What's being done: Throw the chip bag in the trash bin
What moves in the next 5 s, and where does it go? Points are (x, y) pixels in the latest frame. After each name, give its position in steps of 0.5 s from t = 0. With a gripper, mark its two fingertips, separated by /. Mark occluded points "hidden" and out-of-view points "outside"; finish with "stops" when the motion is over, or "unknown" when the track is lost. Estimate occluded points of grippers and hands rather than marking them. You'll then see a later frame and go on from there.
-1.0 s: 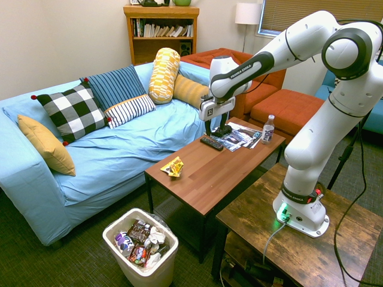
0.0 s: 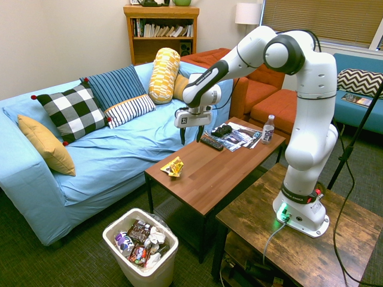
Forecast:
yellow chip bag: (173, 167) (173, 167) (173, 167) (172, 168) (173, 168) (172, 164) (164, 158) (148, 175) (143, 186) (137, 197) (133, 206)
robot gripper: (183, 145)/(197, 142) (177, 155)/(191, 152) (170, 164)/(184, 163) (169, 167)/(184, 166) (171, 167)/(181, 165) (171, 164)/(176, 162) (165, 159)/(168, 159) (149, 175)/(151, 174) (142, 186)/(144, 185) (135, 197)/(138, 196) (129, 207)/(132, 205)

